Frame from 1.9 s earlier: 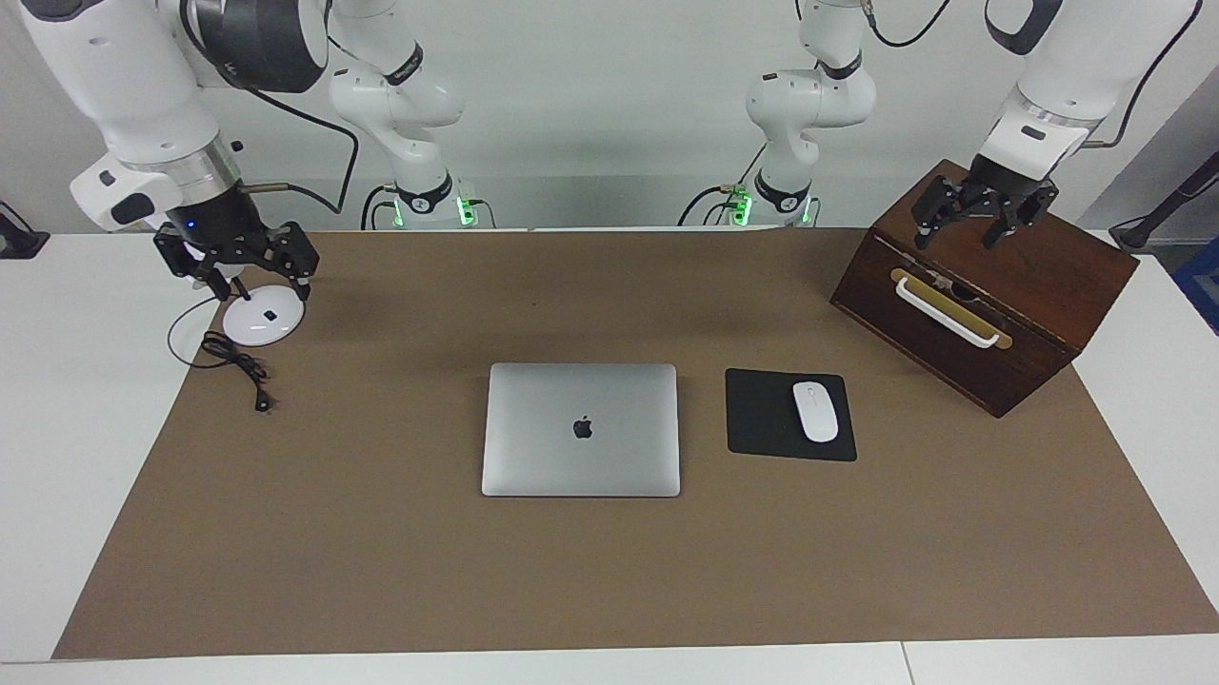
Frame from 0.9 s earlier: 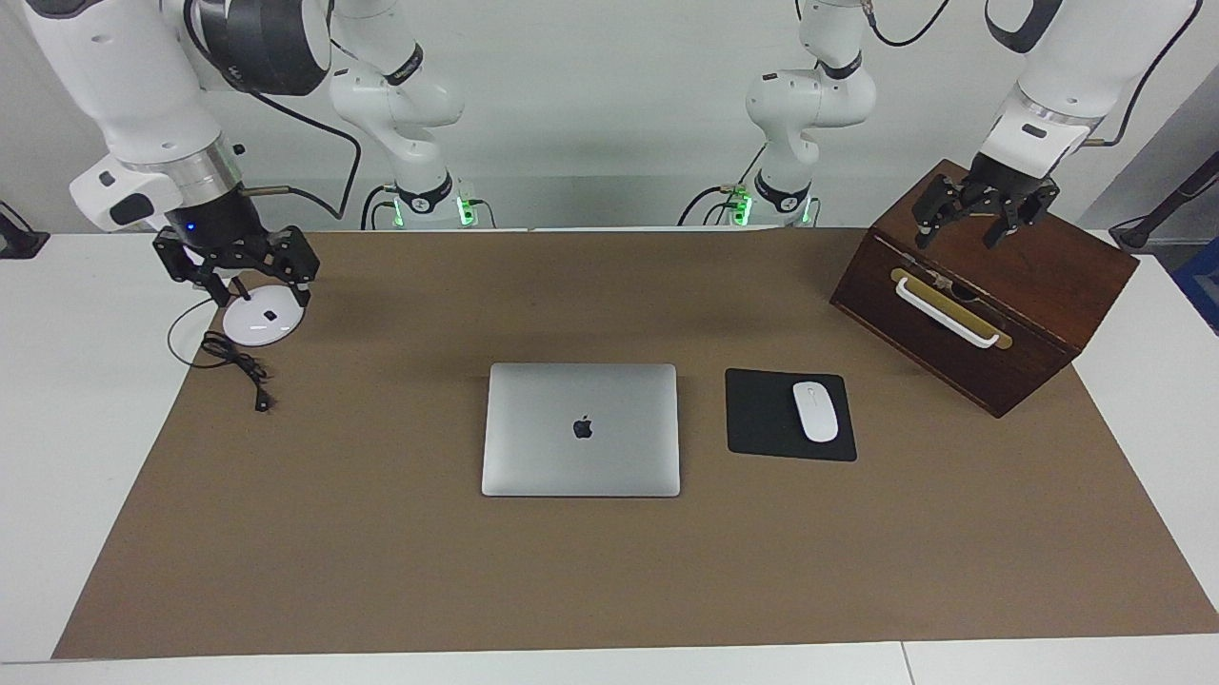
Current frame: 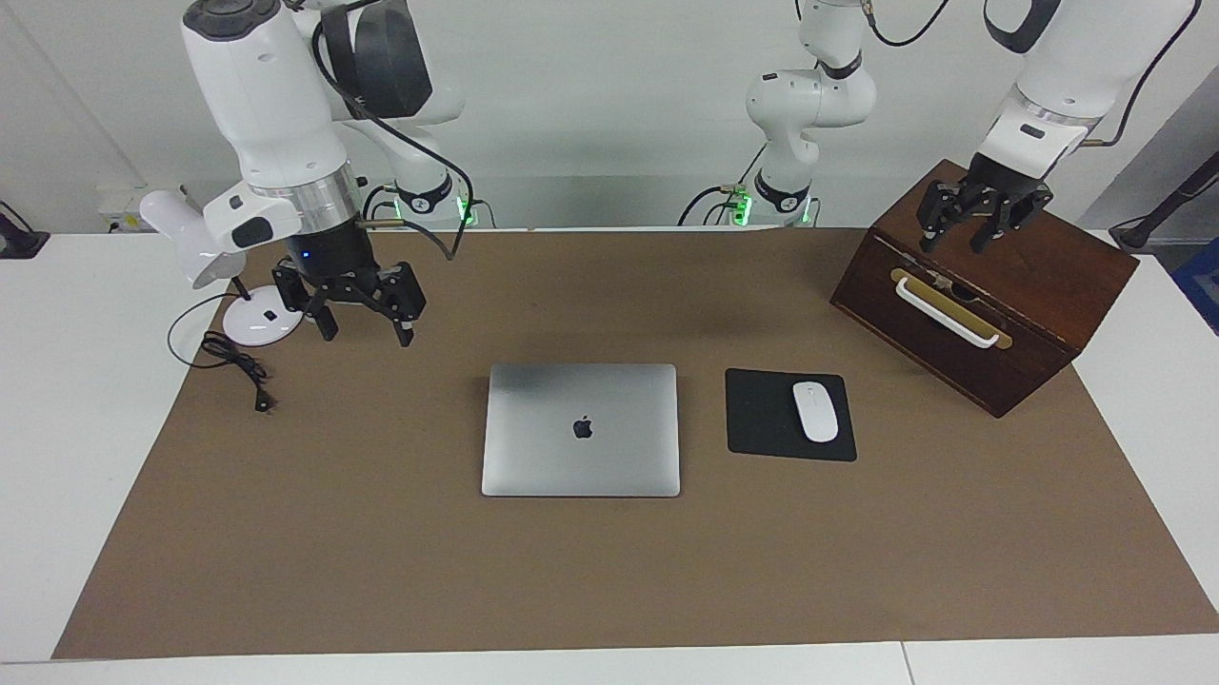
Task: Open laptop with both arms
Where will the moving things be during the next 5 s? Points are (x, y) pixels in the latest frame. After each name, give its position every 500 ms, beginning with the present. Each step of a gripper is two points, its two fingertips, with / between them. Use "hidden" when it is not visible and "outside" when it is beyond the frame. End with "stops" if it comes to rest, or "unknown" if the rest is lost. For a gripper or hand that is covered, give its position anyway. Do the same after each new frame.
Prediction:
robot's left gripper: (927, 246)/(977, 245) (947, 252)/(948, 252) (904, 290)/(905, 290) (811, 333)/(811, 333) (753, 357)/(754, 357) (724, 363)/(724, 363) (700, 371)/(701, 371) (690, 371)/(690, 371) (677, 374)/(678, 374) (671, 380)/(671, 380) (667, 384)/(668, 384)
robot's right gripper: (334, 336)/(404, 341) (345, 350)/(412, 359) (422, 371)/(475, 379) (524, 394)/(531, 396) (584, 385)/(585, 385) (601, 395)/(601, 395) (622, 412)/(622, 412) (608, 416)/(614, 419) (596, 390)/(623, 404) (603, 390)/(626, 398) (615, 376)/(636, 384)

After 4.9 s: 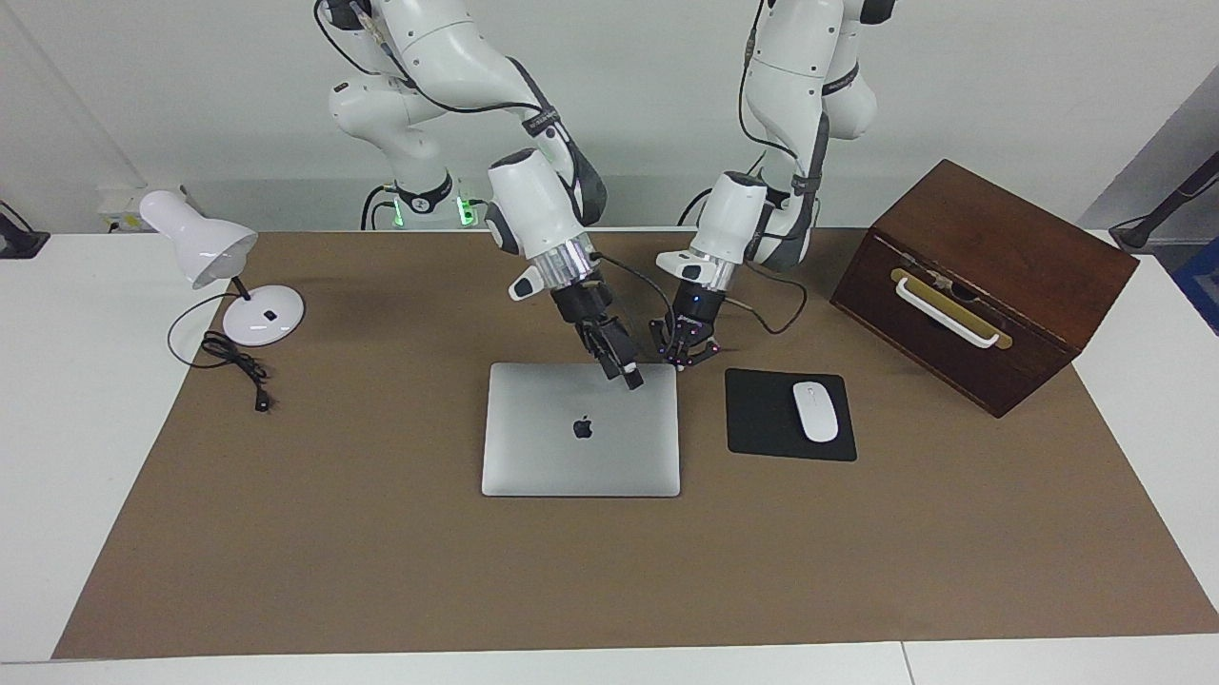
robot's right gripper: (614, 379)/(636, 387) (605, 356)/(624, 365) (597, 352)/(614, 359) (593, 350)/(608, 355) (591, 351)/(606, 356) (589, 360)/(603, 366) (586, 369)/(600, 376) (588, 379)/(603, 387) (588, 389)/(607, 403) (578, 396)/(600, 415) (560, 401)/(584, 424)

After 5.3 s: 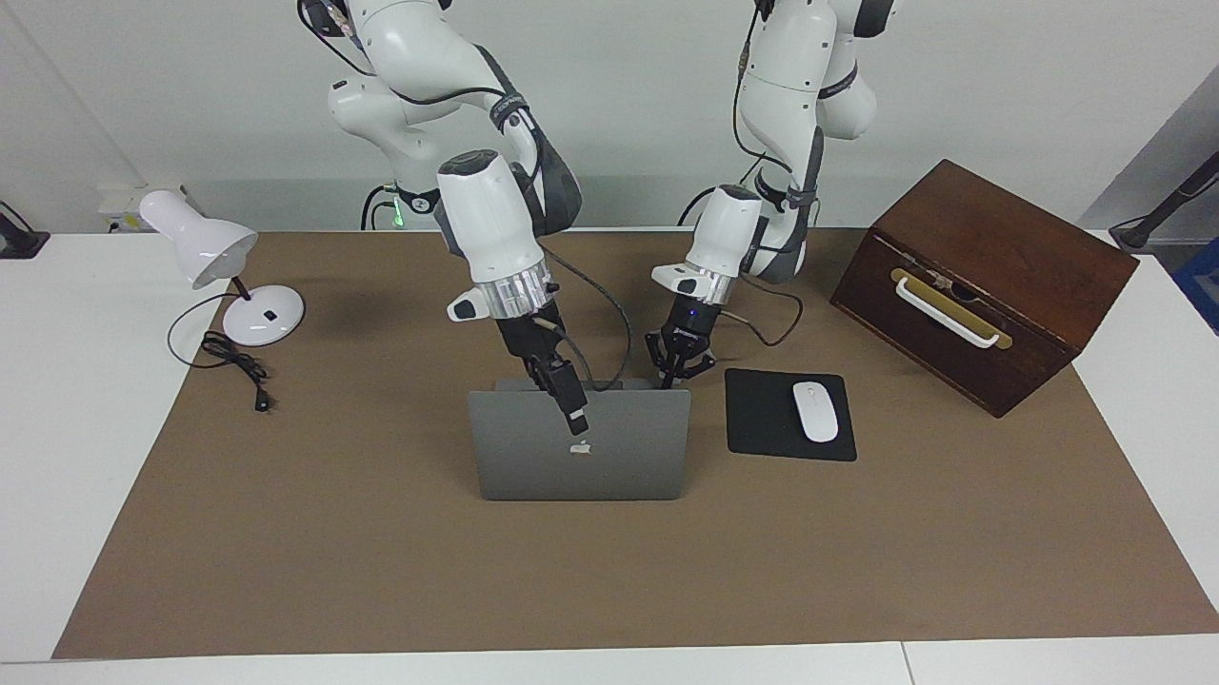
robot's left gripper: (664, 396)/(664, 396) (664, 396)/(664, 396) (664, 396)/(664, 396) (664, 396)/(664, 396) (664, 396)/(664, 396) (664, 396)/(664, 396) (663, 397)/(664, 398) (662, 403)/(662, 403) (666, 403)/(667, 403) (686, 386)/(687, 386) (741, 359)/(741, 360)
robot's right gripper: (555, 407)/(580, 430) (553, 416)/(578, 441) (543, 428)/(569, 455) (545, 437)/(572, 465) (539, 436)/(567, 466) (532, 412)/(563, 445) (519, 396)/(552, 428) (477, 397)/(517, 426) (412, 382)/(469, 398) (332, 359)/(401, 366) (257, 343)/(334, 343)

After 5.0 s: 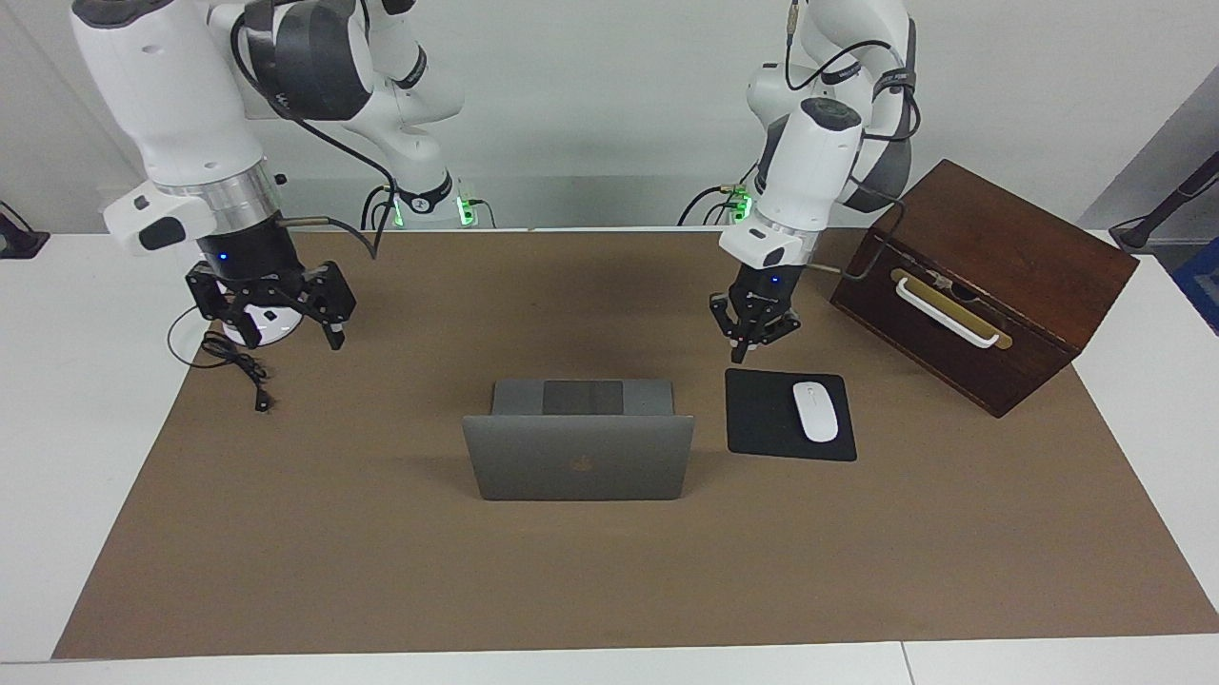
robot's left gripper: (739, 360)/(740, 360) (845, 315)/(846, 315) (947, 276)/(947, 276) (954, 260)/(994, 262) (960, 250)/(1022, 253) (942, 255)/(1004, 253) stops
robot's right gripper: (258, 343)/(335, 344) (246, 318)/(321, 318) (252, 304)/(324, 301) (264, 298)/(336, 295) (263, 282)/(335, 279) (257, 284)/(327, 283) (232, 279)/(303, 282) (227, 279)/(299, 282) (224, 285)/(297, 288) stops

